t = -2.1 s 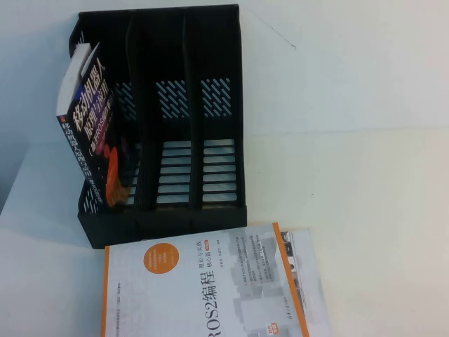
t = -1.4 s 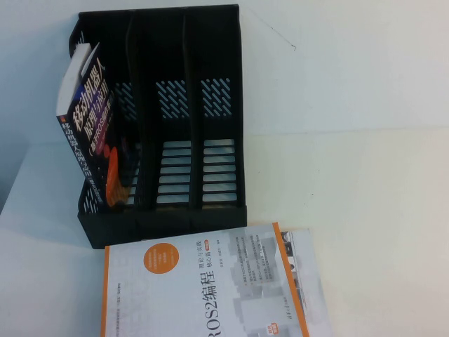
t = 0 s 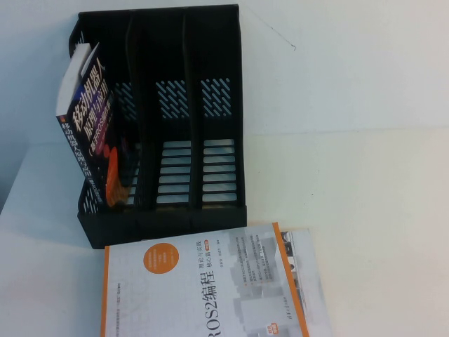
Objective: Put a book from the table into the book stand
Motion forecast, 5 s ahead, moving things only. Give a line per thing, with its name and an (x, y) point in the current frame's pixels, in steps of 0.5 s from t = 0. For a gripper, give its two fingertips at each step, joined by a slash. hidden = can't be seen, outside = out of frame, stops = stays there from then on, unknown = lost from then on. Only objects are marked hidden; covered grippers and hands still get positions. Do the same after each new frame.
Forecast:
white and orange ROS2 book: (201, 295) (201, 295) (201, 295) (201, 295) (201, 295) (198, 295) (184, 297) (184, 297) (184, 297) (187, 296) (192, 291)
robot's left gripper: outside outside outside (77, 279)/(77, 279) (112, 261)/(112, 261) (107, 246)/(107, 246) (83, 257)/(83, 257) (72, 275)/(77, 269) (91, 304)/(105, 275) (124, 300)/(129, 277) (136, 295)/(138, 289)
robot's right gripper: outside outside outside (359, 255)/(360, 255) (310, 269)/(310, 269) (296, 291)/(296, 291) (287, 291)/(288, 291) (370, 192)/(371, 192) (423, 205)/(424, 205) (413, 194)/(413, 194) (414, 194)/(415, 194)

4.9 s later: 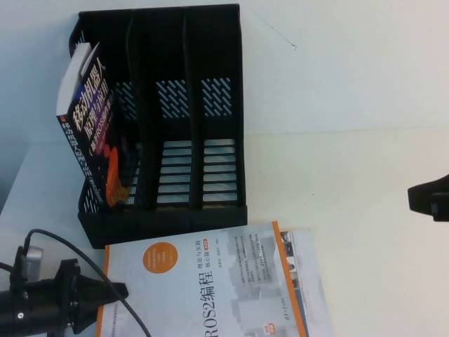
white and orange ROS2 book: (199, 294) (165, 279) (124, 241) (70, 131) (71, 105) (102, 107) (91, 103) (81, 99) (94, 98) (110, 98) (118, 101)
robot's left gripper: (137, 296)/(139, 290) (117, 272)/(120, 267) (68, 203)/(73, 200) outside (16, 20)/(22, 15) (79, 20)/(85, 16) outside outside outside (100, 5)/(106, 0) (105, 9)/(111, 5)
robot's right gripper: (413, 194)/(414, 194) (416, 195)/(417, 195) (419, 193)/(420, 193) (423, 194)/(423, 194) (426, 199)/(426, 199) (428, 205)/(429, 205) (431, 205)/(431, 205) stops

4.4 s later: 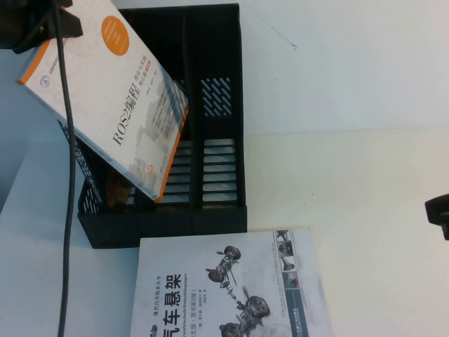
white and orange ROS2 book: (109, 97) (116, 100) (123, 104) (125, 107) (133, 118) (143, 129) (140, 124) stops
robot's left gripper: (97, 2)/outside (103, 9)/(109, 4) (123, 15)/(131, 12) (125, 17)/(132, 14) (144, 28)/(152, 26) (143, 34)/(176, 26) outside (30, 94)/(31, 94) (49, 169)/(49, 169) (49, 168)/(49, 168) outside
robot's right gripper: (431, 207)/(432, 207) (432, 207)/(432, 207) (420, 215)/(420, 215) (414, 213)/(415, 213) (410, 206)/(410, 206) (409, 206)/(410, 206) outside outside outside stops

